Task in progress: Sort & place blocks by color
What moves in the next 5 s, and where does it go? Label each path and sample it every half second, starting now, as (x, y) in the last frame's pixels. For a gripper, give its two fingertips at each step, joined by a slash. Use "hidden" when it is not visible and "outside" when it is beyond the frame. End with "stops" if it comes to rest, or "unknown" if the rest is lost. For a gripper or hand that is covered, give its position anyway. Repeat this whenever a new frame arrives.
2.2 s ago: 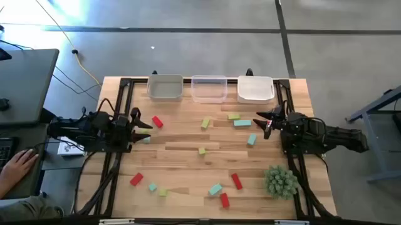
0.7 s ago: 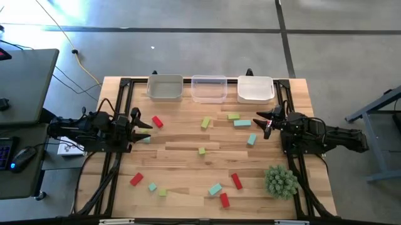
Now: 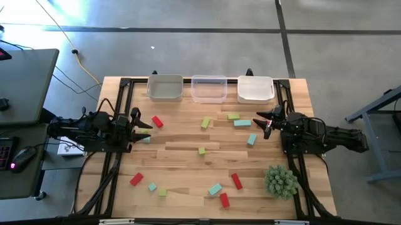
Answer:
robot's left gripper: (153, 129)/(151, 136) (153, 128)/(151, 135) (153, 128)/(151, 134) (152, 123)/(151, 129) (152, 109)/(154, 116) (150, 99)/(155, 104) (150, 96)/(157, 98) (155, 105)/(162, 104) (155, 115)/(163, 113) (152, 121)/(160, 118) (152, 125)/(160, 122)

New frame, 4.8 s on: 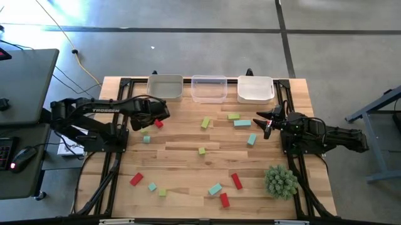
red rectangular block: (157, 122) (157, 122) (157, 122) (157, 122) (157, 122) (159, 115) (165, 99) (169, 84) (163, 79) (164, 83) hidden
robot's left gripper: (152, 123)/(159, 120) (154, 126)/(162, 123) (154, 125)/(161, 121) (153, 125)/(160, 120) (155, 124)/(160, 122) (158, 121)/(162, 121) (172, 109)/(176, 110) (168, 85)/(172, 87) (162, 82)/(165, 84) (163, 87)/(167, 89) (164, 84)/(170, 86)

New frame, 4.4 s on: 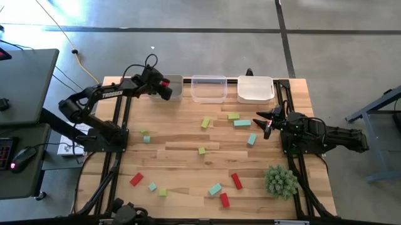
red rectangular block: (164, 83) hidden hidden hidden hidden hidden (167, 92) stops
robot's left gripper: (163, 86)/(167, 88) (163, 85)/(168, 88) (177, 81)/(181, 84) (186, 93)/(190, 97) (196, 104)/(199, 105) (198, 111)/(202, 113) (197, 115)/(201, 117) (186, 103)/(190, 106) (179, 99)/(184, 102) stops
robot's right gripper: (253, 119)/(256, 113) (253, 119)/(256, 113) (253, 119)/(256, 113) (253, 119)/(256, 113) (253, 120)/(256, 113) (252, 119)/(255, 114) (252, 117)/(254, 113) (252, 113)/(255, 107) (247, 120)/(251, 113) (241, 116)/(245, 110) (246, 124)/(248, 117)

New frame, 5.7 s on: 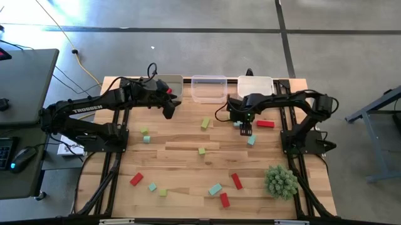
long teal block: (242, 123) (242, 123) (242, 121) hidden hidden hidden hidden hidden hidden hidden (255, 92)
robot's left gripper: (177, 97)/(181, 102) (177, 97)/(181, 102) (177, 97)/(181, 102) (177, 97)/(181, 102) (180, 92)/(184, 97) (183, 84)/(187, 88) (192, 93)/(197, 96) (198, 99)/(202, 103) (195, 103)/(199, 107) (193, 103)/(195, 109) (196, 121)/(198, 128)
robot's right gripper: (243, 127)/(244, 120) (243, 127)/(244, 120) (245, 126)/(246, 123) (247, 122)/(248, 119) (250, 95)/(253, 93) (252, 80)/(255, 78) (253, 92)/(256, 90) (255, 93)/(259, 90) (254, 94)/(259, 91) (248, 85)/(253, 82) (239, 72)/(245, 69)

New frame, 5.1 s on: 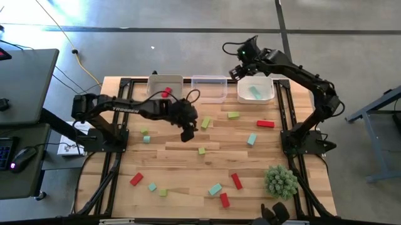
small green cube: (202, 151) (202, 151) (202, 151) hidden hidden hidden hidden hidden (202, 101) (200, 84) hidden
robot's left gripper: (197, 124)/(198, 131) (197, 136)/(198, 144) (200, 140)/(202, 148) (200, 140)/(202, 148) (201, 146)/(203, 154) (201, 146)/(203, 154) (202, 148)/(203, 152) (203, 128)/(204, 132) (202, 98)/(204, 102) (199, 76)/(202, 78) (200, 84)/(202, 86)
robot's right gripper: (237, 71)/(244, 67) (233, 74)/(239, 70) (233, 77)/(239, 73) (233, 77)/(239, 73) (233, 76)/(239, 72) (233, 76)/(239, 72) (233, 76)/(239, 72) (233, 76)/(239, 73) (233, 76)/(239, 72) (230, 71)/(236, 68) (228, 70)/(235, 67)

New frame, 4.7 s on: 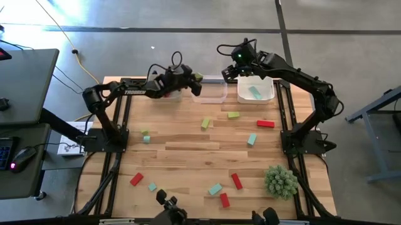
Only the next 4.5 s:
small green cube: (199, 77) hidden hidden hidden hidden (206, 96) stops
robot's left gripper: (199, 76)/(202, 78) (201, 84)/(204, 87) (201, 85)/(205, 89) (201, 81)/(205, 85) (189, 79)/(193, 84) (190, 86)/(193, 91) (192, 89)/(195, 95) stops
robot's right gripper: (228, 70)/(235, 67) (228, 70)/(235, 67) (231, 76)/(238, 73) (231, 84)/(237, 81) (234, 102)/(239, 99) (238, 115)/(245, 112) (249, 131)/(256, 128) (256, 134)/(264, 133) (250, 137)/(257, 138) (249, 139)/(256, 140)

